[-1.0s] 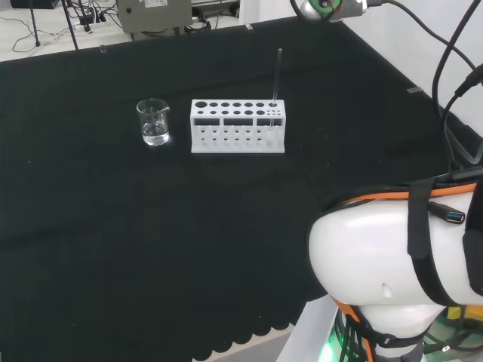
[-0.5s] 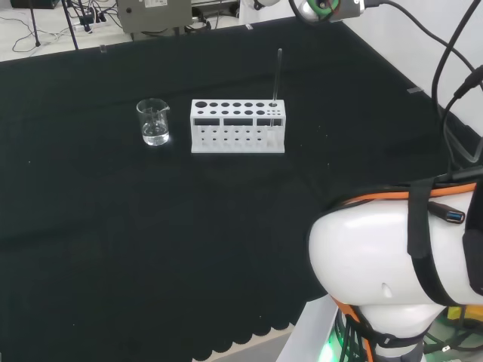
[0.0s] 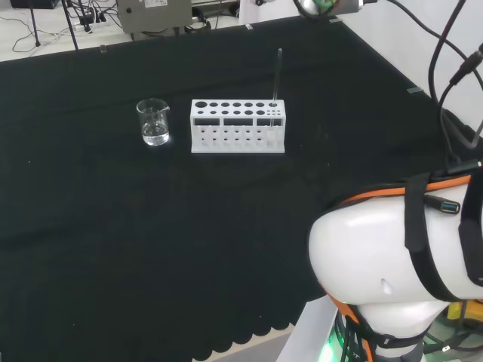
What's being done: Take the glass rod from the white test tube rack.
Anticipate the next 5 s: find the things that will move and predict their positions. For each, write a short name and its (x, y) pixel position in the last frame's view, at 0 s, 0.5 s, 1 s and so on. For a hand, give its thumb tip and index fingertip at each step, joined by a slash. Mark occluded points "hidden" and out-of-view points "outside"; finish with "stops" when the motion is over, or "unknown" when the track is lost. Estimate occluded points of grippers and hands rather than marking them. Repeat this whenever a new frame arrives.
white and black robot hand: outside outside outside outside outside (285, 15)/(275, 12) (295, 4)/(286, 2) (291, 14)/(279, 11) (281, 29)/(269, 26) (281, 48)/(271, 44) (280, 58)/(270, 54)

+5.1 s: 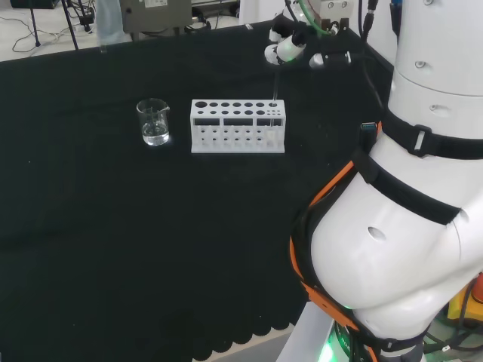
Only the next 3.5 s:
clear glass rod: (275, 96) (275, 95) (274, 95) (274, 88) (274, 76) (273, 61) (274, 40) (275, 27)
white and black robot hand: (280, 60)/(270, 56) (279, 63)/(270, 60) (279, 66)/(270, 64) (278, 64)/(271, 61) (278, 58)/(272, 54) (276, 45)/(270, 41) outside outside

